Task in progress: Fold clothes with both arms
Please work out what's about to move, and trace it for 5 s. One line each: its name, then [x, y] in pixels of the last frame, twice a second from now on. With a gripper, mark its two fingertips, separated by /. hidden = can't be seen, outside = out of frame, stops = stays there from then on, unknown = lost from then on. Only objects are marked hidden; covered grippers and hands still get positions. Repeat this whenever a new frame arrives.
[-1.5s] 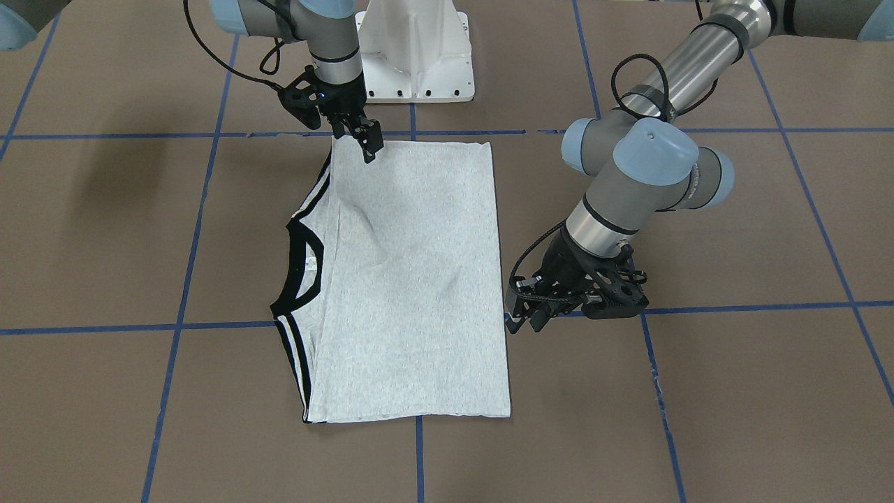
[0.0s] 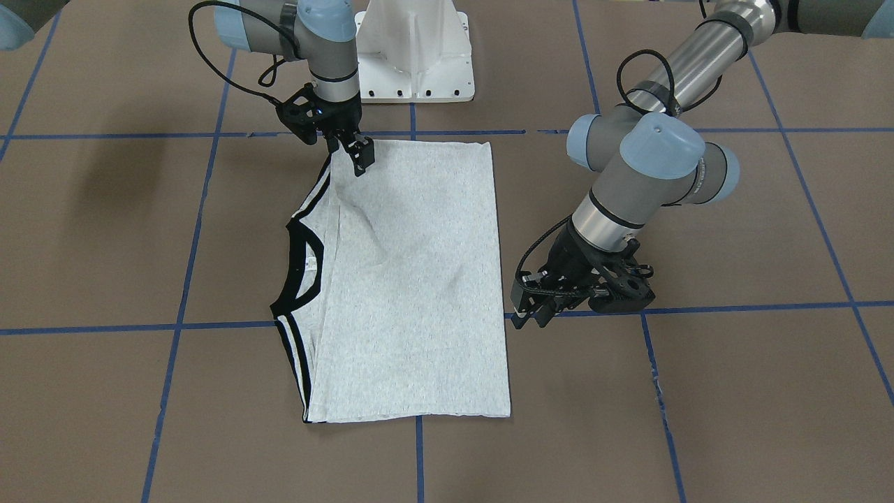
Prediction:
robot's left gripper: [537, 325]/[515, 326] [538, 325]/[516, 326] [539, 325]/[517, 326] [540, 325]/[518, 326] [541, 325]/[519, 326] [523, 262]/[504, 264] [507, 177]/[492, 181] [495, 149]/[482, 155] [486, 137]/[473, 143] [481, 137]/[471, 141] [478, 143]/[477, 143]
robot's right gripper: [360, 174]/[335, 153] [363, 169]/[337, 147] [364, 167]/[337, 145] [356, 166]/[345, 156] [357, 160]/[354, 158] [360, 153]/[357, 151] [355, 149]/[352, 146] stops

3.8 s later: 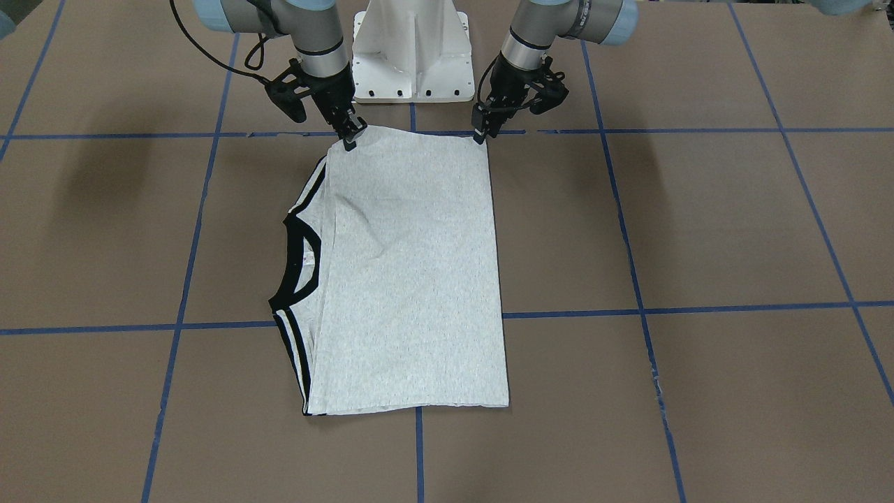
gray shirt with black trim: [400, 274] [400, 274] [400, 274] [401, 257] [404, 225] [407, 212] [407, 236] [408, 254] [411, 262] stops
robot's left gripper: [488, 140]/[475, 145] [482, 136]/[470, 141] [478, 143]/[477, 143] [473, 128]/[472, 128] [457, 58]/[456, 58] [458, 55]/[457, 55] [471, 118]/[471, 118] [483, 180]/[483, 180] [496, 215]/[495, 215] [500, 239]/[500, 239] [541, 304]/[530, 306]
robot's right gripper: [351, 149]/[348, 146] [351, 149]/[348, 146] [351, 149]/[348, 146] [352, 144]/[349, 141] [345, 111]/[342, 109] [343, 104]/[341, 102] [346, 155]/[344, 152] [357, 202]/[354, 199] [363, 245]/[360, 242] [371, 274]/[368, 270] [369, 332]/[347, 313]

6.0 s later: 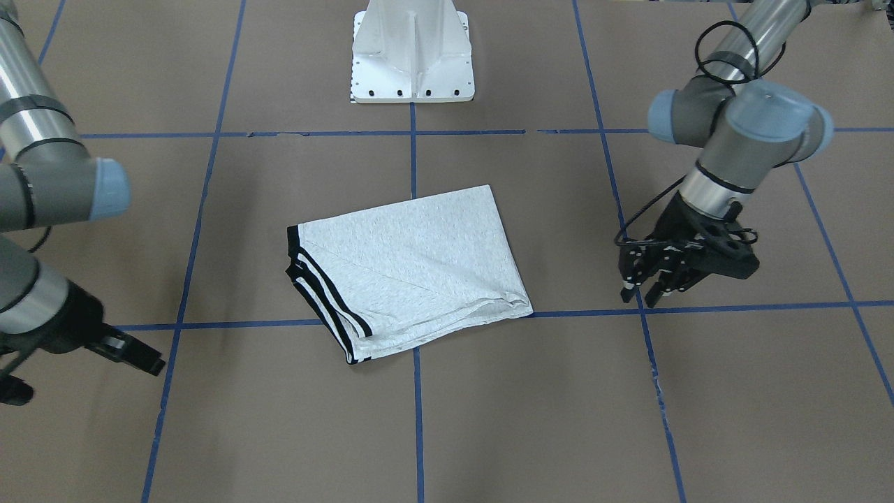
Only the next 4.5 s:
robot's left gripper: [644, 306]/[621, 301] [832, 300]/[803, 291] outside outside outside outside outside outside outside outside
robot's right gripper: [159, 368]/[112, 350] outside outside outside outside outside outside outside stops

